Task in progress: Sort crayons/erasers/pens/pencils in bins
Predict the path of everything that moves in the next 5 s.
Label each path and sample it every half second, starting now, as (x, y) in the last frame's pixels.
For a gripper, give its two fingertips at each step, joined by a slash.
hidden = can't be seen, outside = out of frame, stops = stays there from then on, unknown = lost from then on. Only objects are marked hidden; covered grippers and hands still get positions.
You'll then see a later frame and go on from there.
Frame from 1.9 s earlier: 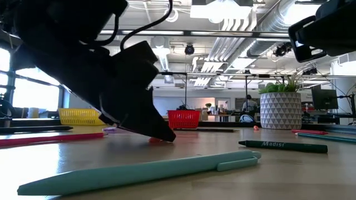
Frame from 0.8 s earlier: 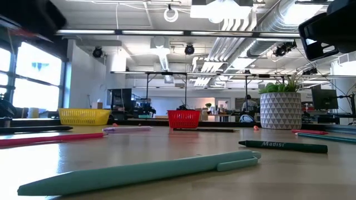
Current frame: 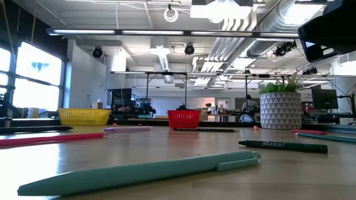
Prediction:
robot's left gripper: outside outside outside outside outside outside outside outside (125, 16)/(125, 16) (122, 35)/(122, 35) (122, 35)/(122, 35)
robot's right gripper: (306, 35)/(306, 35) (306, 36)/(306, 36) (305, 37)/(305, 37) (305, 37)/(305, 37) (305, 40)/(305, 40) (305, 41)/(305, 41) (305, 42)/(305, 42) (270, 54)/(270, 54) (239, 98)/(239, 98) (224, 102)/(224, 102) (222, 124)/(223, 122)

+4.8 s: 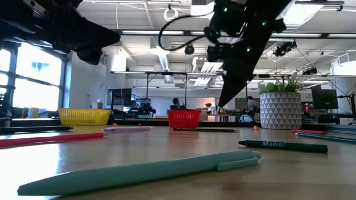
dark brown pencil: (205, 130) (204, 130) (204, 130) (206, 130) (217, 127) (230, 115) (283, 62) (331, 42) hidden hidden hidden
robot's left gripper: (122, 36)/(122, 36) (122, 35)/(122, 35) (122, 35)/(122, 35) (123, 36)/(123, 36) (125, 37)/(125, 37) (128, 41)/(128, 41) (128, 41)/(128, 41) (129, 42)/(129, 42) stops
robot's right gripper: (220, 108)/(221, 107) (223, 128)/(224, 127) (223, 132)/(224, 131) (227, 135)/(228, 134) (231, 131)/(232, 131) (247, 112)/(247, 111) (318, 52)/(318, 53) outside outside outside outside

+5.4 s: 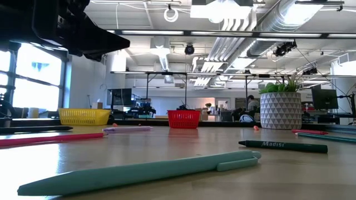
red crayon: (310, 132) (310, 132) (310, 132) (310, 132) (310, 132) (310, 132) (310, 132) (310, 132) (310, 132) (310, 132) (292, 126)
robot's left gripper: (132, 42)/(132, 42) (132, 42)/(132, 42) (129, 45)/(129, 45) (129, 46)/(129, 46) (125, 52)/(125, 52) (120, 65)/(120, 65) (132, 65)/(132, 65) (131, 65)/(131, 65) (131, 65)/(131, 65) (131, 65)/(131, 65) (136, 68)/(136, 68)
robot's right gripper: outside outside outside (238, 41)/(238, 41) (222, 66)/(222, 66) (222, 62)/(222, 62) (270, 98)/(270, 98) (309, 120)/(311, 119) (305, 124)/(310, 123) (313, 137)/(318, 136) (299, 131)/(300, 131)

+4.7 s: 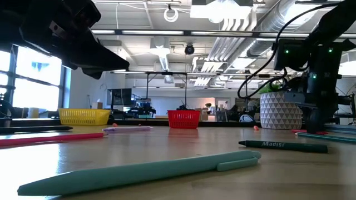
red crayon: (310, 132) (280, 122) (241, 48) hidden hidden hidden hidden hidden hidden hidden hidden
robot's left gripper: (131, 65)/(131, 65) (141, 69)/(141, 69) (167, 9)/(167, 7) outside outside outside outside outside outside outside outside
robot's right gripper: (311, 135)/(313, 135) (277, 122)/(277, 122) (225, 46)/(225, 47) outside outside outside outside outside outside outside outside/(213, 12)

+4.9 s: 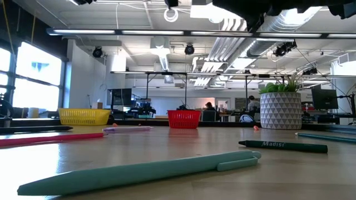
red crayon: hidden (125, 44) (115, 63) (106, 91) hidden hidden hidden hidden hidden hidden hidden
robot's left gripper: outside (156, 10)/(156, 10) (117, 64)/(117, 64) (113, 95)/(113, 95) (106, 102)/(106, 102) (105, 107)/(105, 107) (102, 105)/(105, 107) (118, 82)/(120, 82) (147, 47)/(147, 47) (137, 30)/(137, 30) (124, 38)/(124, 38)
robot's right gripper: outside/(214, 4) (215, 14)/(214, 20) (216, 20)/(216, 20) (217, 21)/(217, 21) (217, 21)/(217, 21) (217, 21)/(217, 21) (217, 21)/(217, 21) (217, 21)/(217, 21) (217, 24)/(217, 24) (213, 30)/(213, 31) (232, 73)/(232, 73)

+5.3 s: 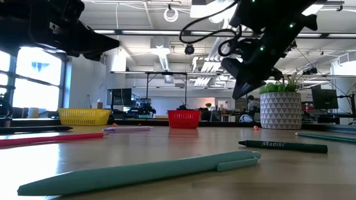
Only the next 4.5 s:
pink cap eraser: (256, 128) (256, 128) (256, 128) (256, 128) (254, 128) (251, 125) (245, 120) (212, 90) (196, 17) hidden
robot's left gripper: (121, 43)/(121, 42) (120, 43)/(120, 43) (108, 36)/(108, 36) (104, 38)/(104, 37) (104, 38)/(104, 38) (104, 38)/(104, 38) (104, 39)/(104, 39) (111, 47)/(110, 46) (132, 27)/(126, 21) outside
robot's right gripper: (234, 98)/(234, 98) (244, 109)/(252, 108) (253, 119)/(261, 117) (260, 129)/(268, 127) (249, 124)/(259, 123) (248, 130)/(253, 129) (245, 123)/(246, 123) (207, 87)/(208, 88) (192, 10)/(192, 11) outside

